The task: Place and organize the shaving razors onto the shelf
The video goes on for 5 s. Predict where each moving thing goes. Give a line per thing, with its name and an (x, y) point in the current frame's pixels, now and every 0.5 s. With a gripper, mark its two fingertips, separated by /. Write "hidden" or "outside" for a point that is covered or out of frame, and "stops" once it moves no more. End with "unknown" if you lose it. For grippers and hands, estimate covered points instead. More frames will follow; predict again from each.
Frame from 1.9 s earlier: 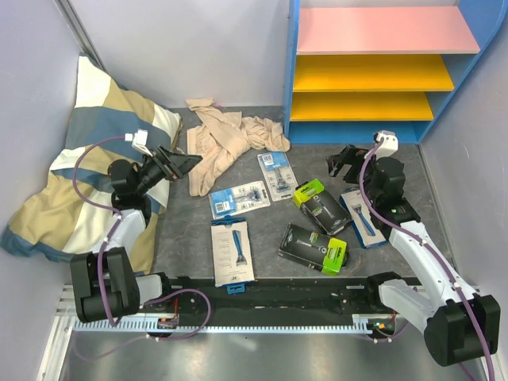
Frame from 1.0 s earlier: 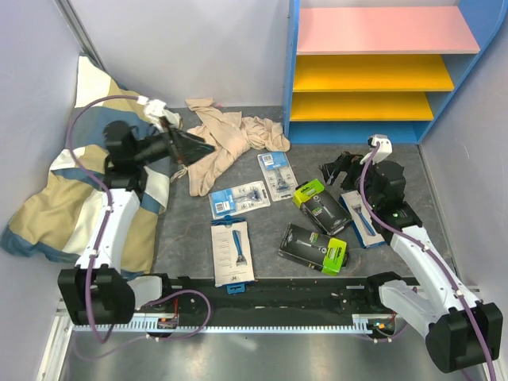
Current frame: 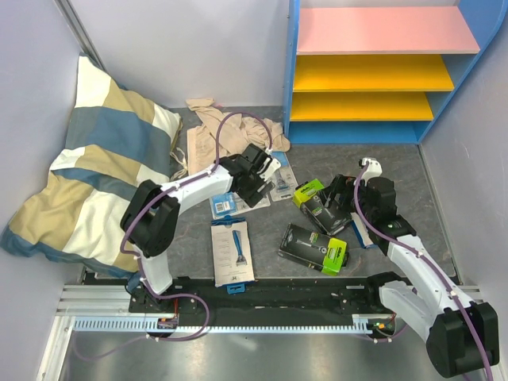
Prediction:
blue and clear razor blister pack: (239, 199) (239, 199) (237, 198) (244, 170) (230, 147) (222, 148) (226, 145) (227, 145) (232, 145) (241, 132) (253, 103)
robot's left gripper: (239, 187)/(254, 202) (242, 193)/(249, 201) (244, 191)/(244, 191) (249, 162)/(249, 162) (253, 133)/(253, 133) (217, 139)/(217, 139) (220, 135)/(220, 135) (224, 139)/(224, 139) (222, 140)/(226, 136) (198, 133)/(213, 120) (188, 128)/(207, 121)
robot's right gripper: (318, 192)/(340, 194) (318, 193)/(339, 194) (317, 194)/(339, 195) (312, 181)/(334, 181) (281, 176)/(304, 172) (256, 177)/(279, 169) (231, 181)/(249, 174) (228, 170)/(239, 167) (234, 168)/(240, 167) (240, 163)/(246, 162) (257, 126)/(262, 125)

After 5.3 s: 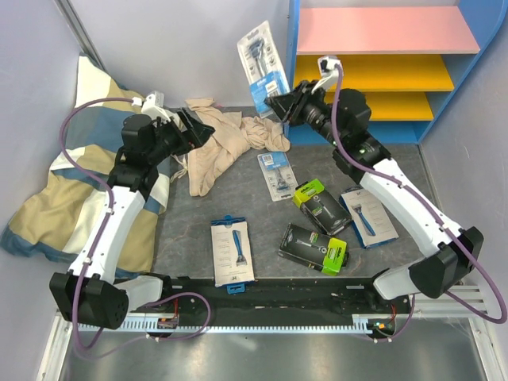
blue and clear razor blister pack: (264, 69) (301, 24) (327, 2) (323, 9) (320, 16) (317, 23) (317, 29) stops
robot's left gripper: (194, 135)/(213, 128) (197, 142)/(215, 135) (200, 149)/(218, 141) (203, 154)/(221, 146) (204, 158)/(222, 150) (206, 160)/(223, 153) (207, 161)/(224, 154) (208, 162)/(225, 155) (208, 163)/(225, 155) (209, 165)/(226, 158) (209, 167)/(226, 160)
robot's right gripper: (268, 99)/(272, 98) (305, 38)/(309, 38) (330, 19)/(334, 21) (321, 29)/(324, 32) (317, 34)/(320, 37) (313, 35)/(318, 42) (312, 34)/(320, 44) (314, 36)/(328, 48) (313, 56)/(326, 68) (318, 57)/(324, 63) (316, 53)/(319, 57)

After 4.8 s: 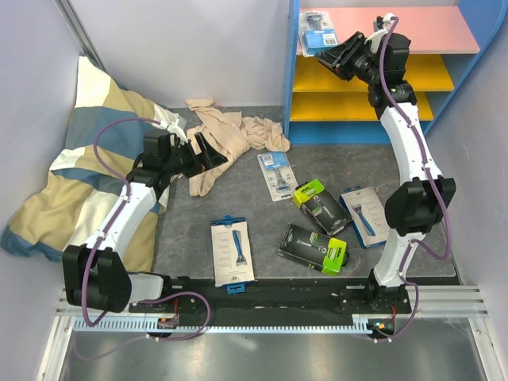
blue and clear razor blister pack: (278, 175) (278, 175) (278, 175) (278, 175) (278, 175) (278, 175) (279, 175) (279, 172) (275, 175) (256, 181) (245, 186)
robot's left gripper: (209, 167)/(226, 159) (209, 168)/(226, 160) (210, 169)/(227, 161) (209, 156)/(226, 149) (209, 154)/(225, 147) (209, 158)/(225, 151) (210, 163)/(226, 156) (211, 166)/(226, 160) (211, 169)/(226, 162) (211, 172)/(227, 165) (211, 173)/(227, 166)
robot's right gripper: (318, 55)/(321, 59) (314, 52)/(318, 58) (310, 72)/(322, 85) (296, 130)/(310, 136) (266, 168)/(288, 168) (272, 167)/(290, 166) (275, 174)/(288, 173) (279, 172)/(281, 171) (276, 173)/(278, 173) (257, 175)/(260, 174) (243, 180)/(246, 179)

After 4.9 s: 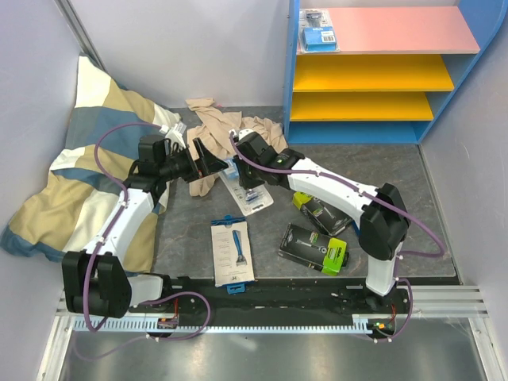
blue and clear razor blister pack: (245, 187) (244, 180) (242, 179) (240, 181) (240, 182) (241, 171) (246, 165) (248, 168) (249, 168) (250, 163) (250, 118)
robot's left gripper: (211, 171)/(227, 165) (215, 174)/(228, 165) (225, 167)/(230, 161) (229, 165)/(230, 164) (229, 167)/(230, 165) (232, 155)/(233, 155) (237, 148)/(237, 148) (240, 153)/(240, 152) (240, 156)/(238, 150) (215, 151)/(225, 144) (193, 165)/(212, 157)
robot's right gripper: (243, 182)/(246, 181) (241, 177)/(244, 176) (239, 176)/(242, 175) (237, 180)/(240, 179) (232, 176)/(254, 168) (267, 178)/(287, 177) (260, 191)/(272, 190) (262, 190)/(263, 190) (262, 190)/(262, 190) (264, 188)/(264, 188) (263, 161)/(263, 161)

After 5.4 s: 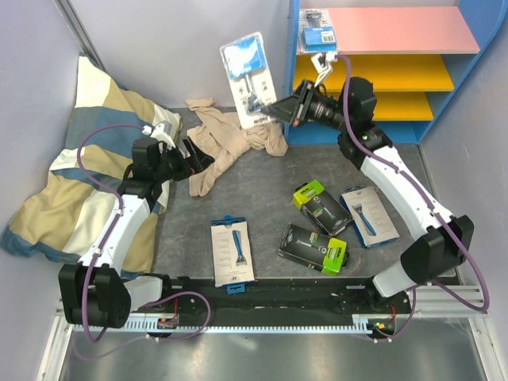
blue and clear razor blister pack: (249, 80) (299, 20) (351, 1) (369, 7) (365, 19) (361, 31) (360, 35) stops
robot's left gripper: (193, 166)/(213, 159) (195, 168)/(214, 160) (199, 171)/(218, 164) (202, 174)/(220, 166) (203, 174)/(220, 167) (204, 177)/(221, 169) stops
robot's right gripper: (264, 109)/(265, 109) (307, 43)/(308, 43) (370, 16)/(370, 17) (372, 30)/(372, 31) (367, 47)/(367, 48) (361, 46)/(364, 58) (367, 45)/(376, 62) (388, 28)/(410, 43) (376, 25)/(400, 33) (389, 27)/(395, 29) (393, 31)/(394, 31)

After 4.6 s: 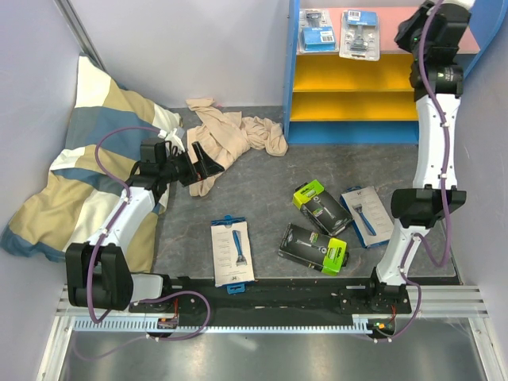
robot's right gripper: (402, 24)/(406, 26) (390, 33)/(391, 33) (382, 36)/(382, 36) (379, 32)/(379, 32) (375, 28)/(376, 28) (373, 27)/(374, 27) (373, 25)/(374, 25) (374, 24)/(375, 25) (376, 32)/(377, 33) (376, 51)/(376, 51) (352, 69)/(352, 69)

